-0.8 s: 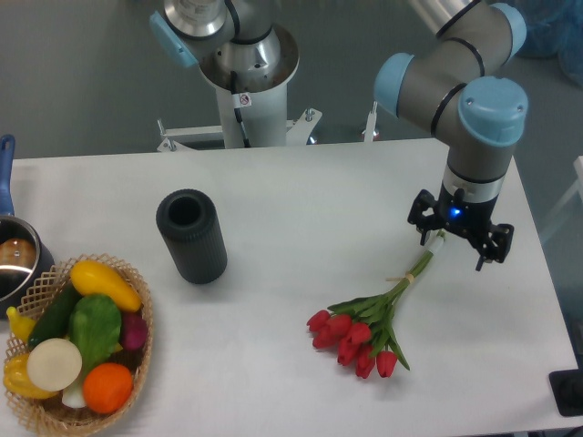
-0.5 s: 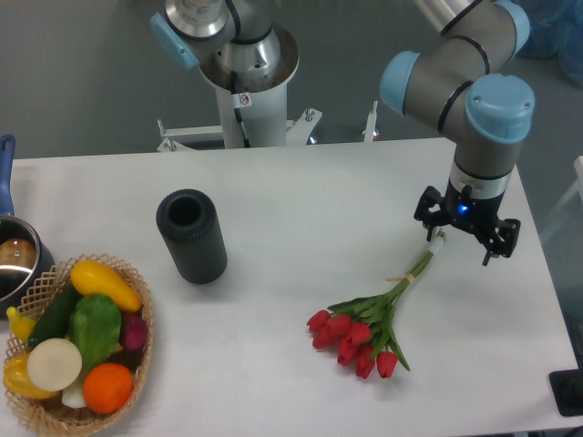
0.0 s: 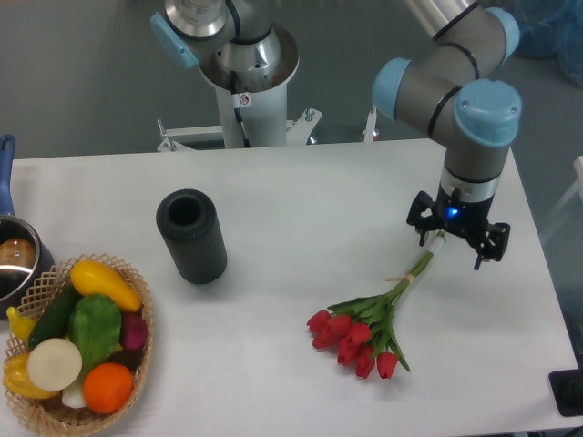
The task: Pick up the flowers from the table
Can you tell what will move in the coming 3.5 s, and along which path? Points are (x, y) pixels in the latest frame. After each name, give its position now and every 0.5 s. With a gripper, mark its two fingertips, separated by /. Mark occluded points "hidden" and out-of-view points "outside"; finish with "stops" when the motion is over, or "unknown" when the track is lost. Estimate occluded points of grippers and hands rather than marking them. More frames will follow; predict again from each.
bouquet of red tulips: (372, 317) (372, 317) (372, 317) (371, 318) (374, 317) (379, 316) (409, 303) (451, 291)
gripper: (477, 261)/(427, 240) (428, 299)/(383, 274) (409, 320)/(366, 294) (397, 326)/(355, 300) (377, 318)/(370, 313) (381, 313)/(381, 313) (412, 299)/(412, 299) (458, 282)/(458, 282)

